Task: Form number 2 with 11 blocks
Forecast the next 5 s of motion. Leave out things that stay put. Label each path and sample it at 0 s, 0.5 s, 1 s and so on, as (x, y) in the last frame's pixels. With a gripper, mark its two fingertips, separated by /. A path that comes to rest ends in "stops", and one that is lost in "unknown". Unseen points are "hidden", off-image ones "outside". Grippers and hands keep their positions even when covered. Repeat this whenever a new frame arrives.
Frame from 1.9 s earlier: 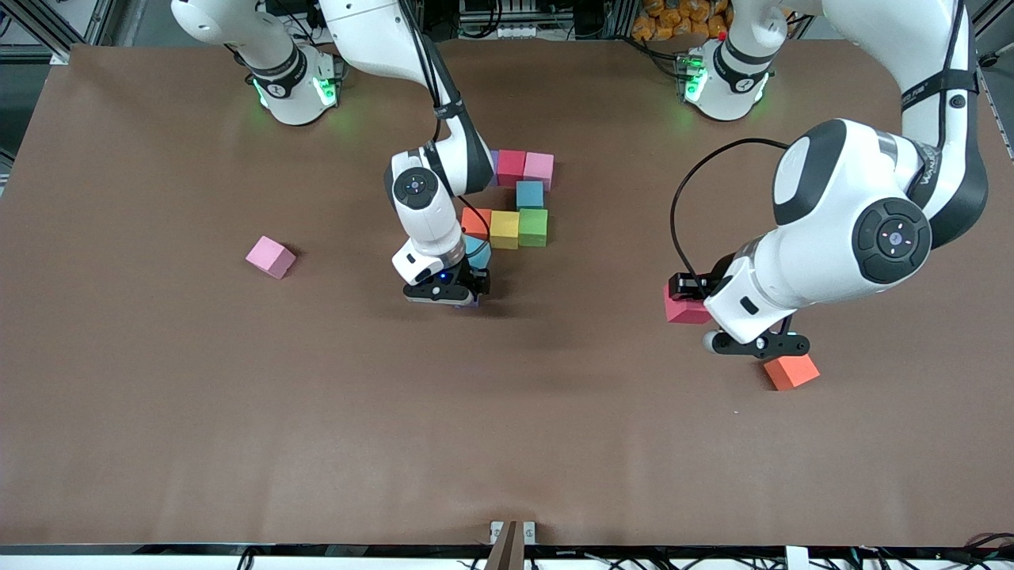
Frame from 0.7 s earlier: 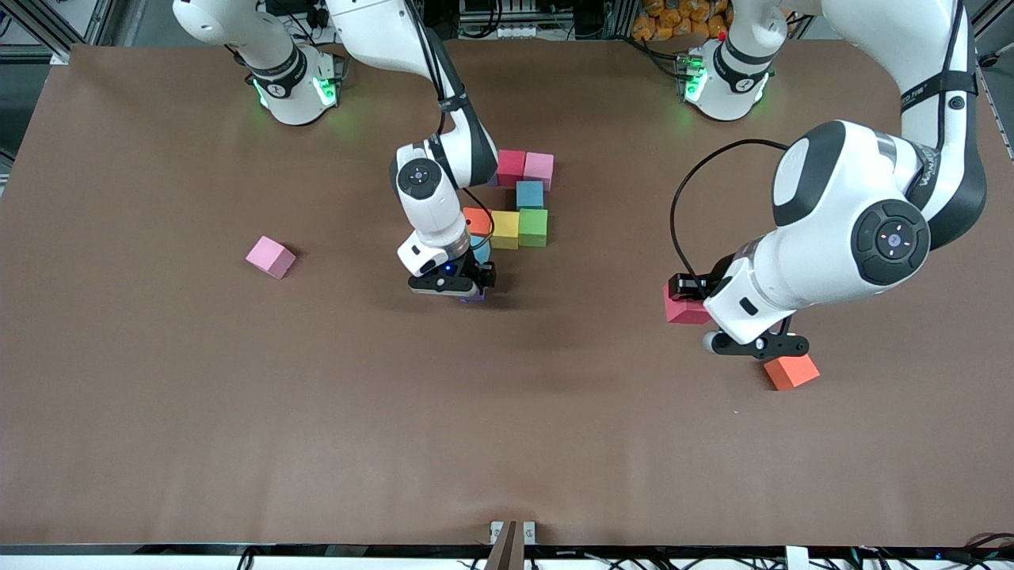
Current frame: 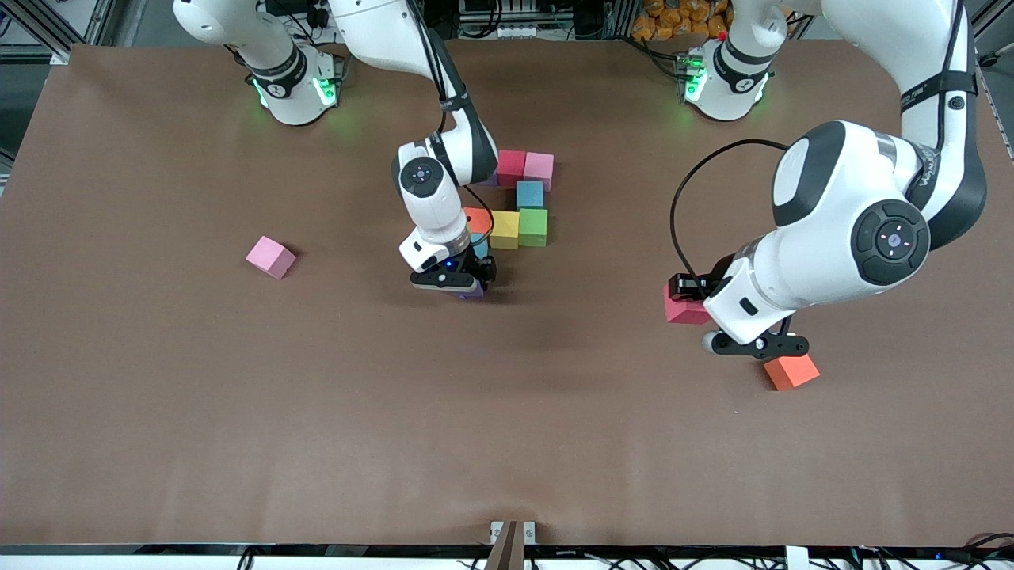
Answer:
crimson block: (686, 302) (686, 302) (686, 302) (686, 302) (673, 299) (653, 294) (624, 290) (575, 293) (545, 292) (519, 288) (504, 286)
robot's left gripper: (675, 296)/(707, 297) (675, 296)/(707, 297) (676, 296)/(708, 298) (676, 296)/(708, 298) (675, 296)/(708, 298) (655, 291)/(686, 293) (613, 287)/(642, 280) (562, 303)/(583, 284) (535, 308)/(545, 283) (507, 307)/(511, 282) (495, 302)/(496, 277)
robot's right gripper: (453, 285)/(484, 287) (450, 281)/(488, 283) (451, 280)/(489, 283) (447, 283)/(486, 287) (398, 305)/(440, 302) (309, 324)/(348, 310) (275, 306)/(307, 280) (260, 286)/(285, 255) (261, 274)/(282, 242) (265, 271)/(284, 241) (269, 271)/(282, 251)

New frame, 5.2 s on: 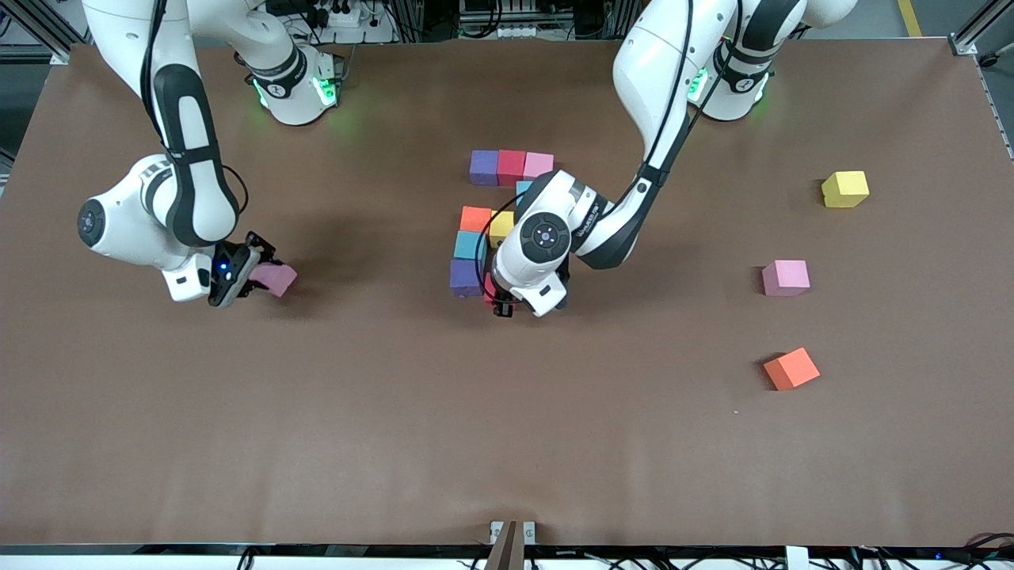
pink block: (274, 277) (329, 283) (384, 290) (439, 296) (485, 288) (505, 282) stops
crimson block: (502, 285) (536, 296) (569, 307) (602, 318) (614, 322) (627, 328) (627, 329) (627, 331) (624, 329) stops
robot's left gripper: (497, 304)/(498, 279) (523, 333)/(527, 308) (573, 333)/(581, 307) (595, 335)/(604, 308) (606, 339)/(617, 312) (622, 346)/(632, 318) (623, 348)/(632, 319) (622, 348)/(631, 320) (617, 346)/(626, 318) stops
robot's right gripper: (268, 286)/(281, 265) (287, 305)/(301, 283) (357, 302)/(372, 279) (433, 305)/(445, 280) (482, 296)/(491, 270) (510, 286)/(518, 261) (506, 289)/(513, 264) (500, 292)/(506, 268) (500, 295)/(508, 266) (498, 296)/(507, 256) (491, 283)/(499, 241)

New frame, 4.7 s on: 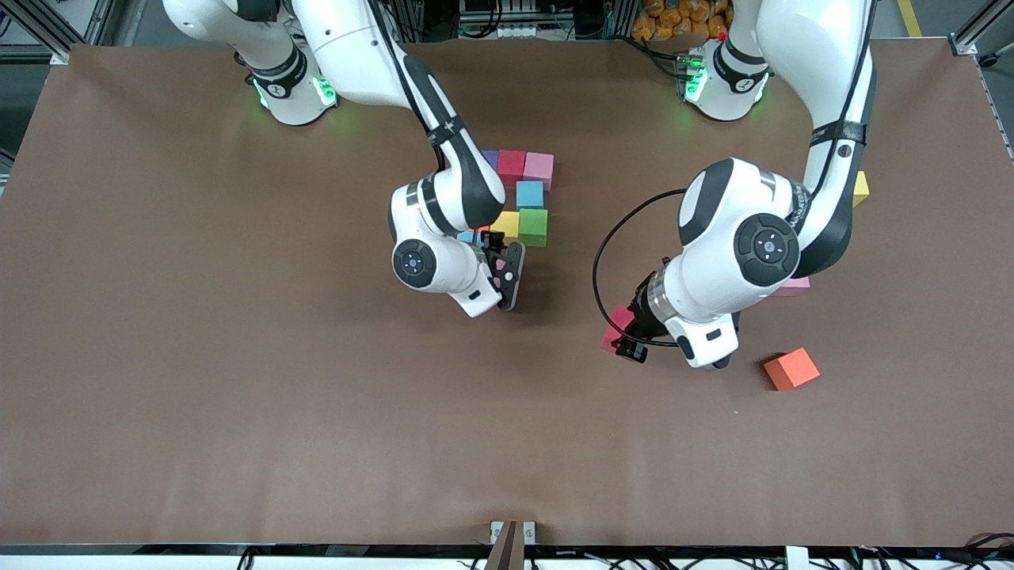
crimson block: (623, 329) (618, 325) (597, 317) (574, 308) (552, 296) (541, 291) (534, 287) stops
robot's left gripper: (617, 346)/(626, 317) (613, 341)/(622, 313) (596, 337)/(604, 310) (567, 323)/(572, 297) (544, 306)/(548, 282) (534, 303)/(537, 279) (529, 302)/(530, 278) (527, 300)/(528, 277) (522, 296)/(524, 273) (523, 302)/(526, 263) (519, 302)/(522, 263)
robot's right gripper: (498, 289)/(505, 248) (490, 285)/(497, 243) (389, 331)/(406, 286) (244, 308)/(283, 270) (119, 244)/(175, 230) (102, 236)/(155, 229) stops

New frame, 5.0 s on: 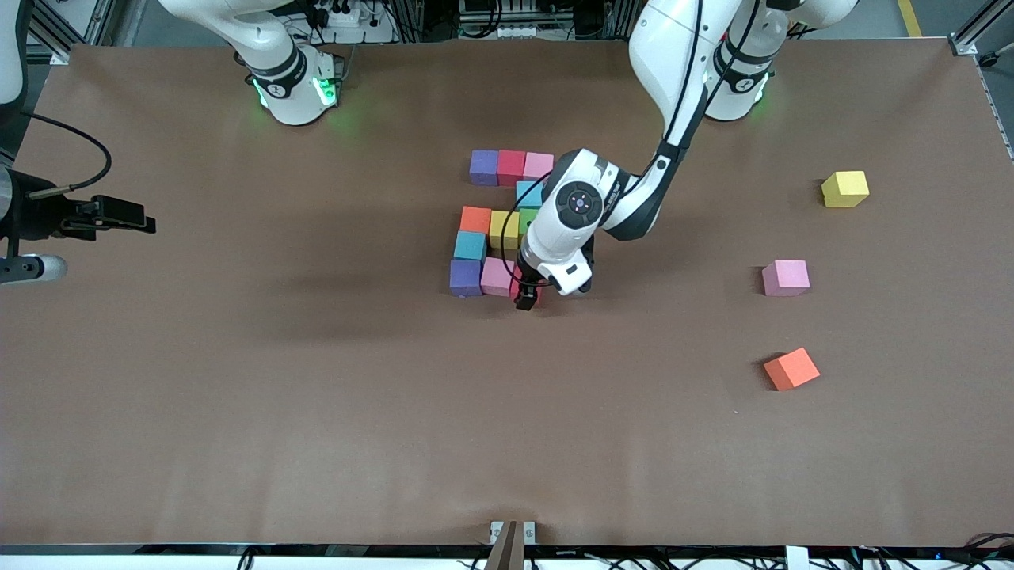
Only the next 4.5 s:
robot's left gripper: (518, 301)/(522, 263) (509, 300)/(515, 261) (502, 291)/(519, 254) (553, 282)/(585, 252) (636, 262)/(683, 243) (757, 237)/(816, 237) (811, 214)/(877, 223) (865, 200)/(935, 207) (878, 209)/(950, 213) (867, 213)/(938, 211)
robot's right gripper: (98, 234)/(152, 227) (98, 234)/(153, 226) (114, 212)/(175, 210) (117, 186)/(179, 185) (108, 188)/(168, 185) (100, 200)/(161, 197) (83, 225)/(143, 225) stops

